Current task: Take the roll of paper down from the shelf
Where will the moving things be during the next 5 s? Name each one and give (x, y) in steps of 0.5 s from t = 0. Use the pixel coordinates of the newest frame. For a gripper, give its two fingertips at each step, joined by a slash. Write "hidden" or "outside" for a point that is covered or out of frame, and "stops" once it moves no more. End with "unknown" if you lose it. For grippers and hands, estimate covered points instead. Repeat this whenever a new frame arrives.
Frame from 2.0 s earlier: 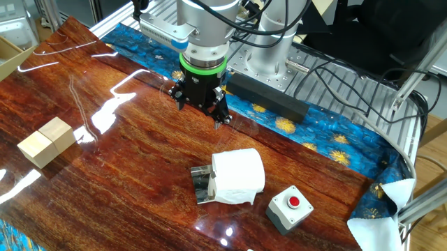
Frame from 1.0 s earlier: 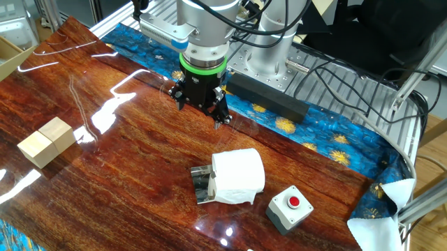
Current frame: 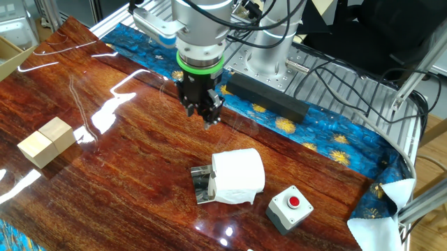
gripper: (209, 126)/(189, 112) (201, 122)/(197, 119) (201, 122)/(201, 122) (210, 127)/(210, 127) (223, 134)/(223, 134) (239, 140)/(238, 137) (243, 147)/(241, 140) (244, 158)/(241, 145) (242, 170)/(236, 142) (240, 174)/(234, 143) (240, 174)/(234, 143)

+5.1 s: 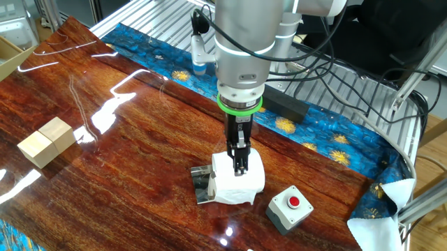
gripper: (240, 174)/(233, 143) (241, 173)/(233, 143) (241, 172)/(232, 143) (241, 174)/(231, 144) (243, 173)/(231, 142) (242, 172)/(230, 146) (242, 175)/(231, 149) (245, 177)/(231, 145) (243, 184)/(233, 151) (243, 188)/(232, 155) (243, 188)/(231, 156)

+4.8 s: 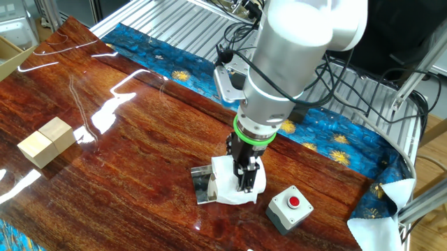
white paper roll: (238, 178) (239, 179) (240, 172) (232, 179) (221, 182) (208, 191) (193, 198) (177, 202) (165, 202) (157, 196) (155, 188)
gripper: (242, 190)/(231, 156) (243, 187)/(230, 158) (243, 180)/(231, 152) (234, 185)/(222, 158) (223, 190)/(211, 163) (212, 199)/(200, 170) (196, 206)/(183, 177) (181, 210)/(166, 181) (170, 210)/(152, 182) (163, 205)/(140, 181) (165, 193)/(138, 173)

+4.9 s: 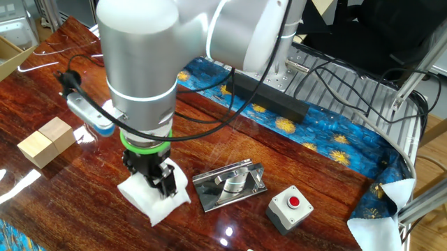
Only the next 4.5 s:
white paper roll: (154, 190) (161, 180) (163, 179) (163, 179) (164, 178) (164, 177) (165, 174) (167, 166) (169, 160) (171, 157)
gripper: (163, 198)/(137, 177) (170, 182)/(143, 164) (175, 183)/(147, 165) (175, 183)/(148, 165) (174, 183)/(147, 165) (174, 183)/(147, 166) (175, 182)/(149, 164) (178, 171)/(152, 153) (179, 163)/(154, 146) (181, 159)/(156, 143)

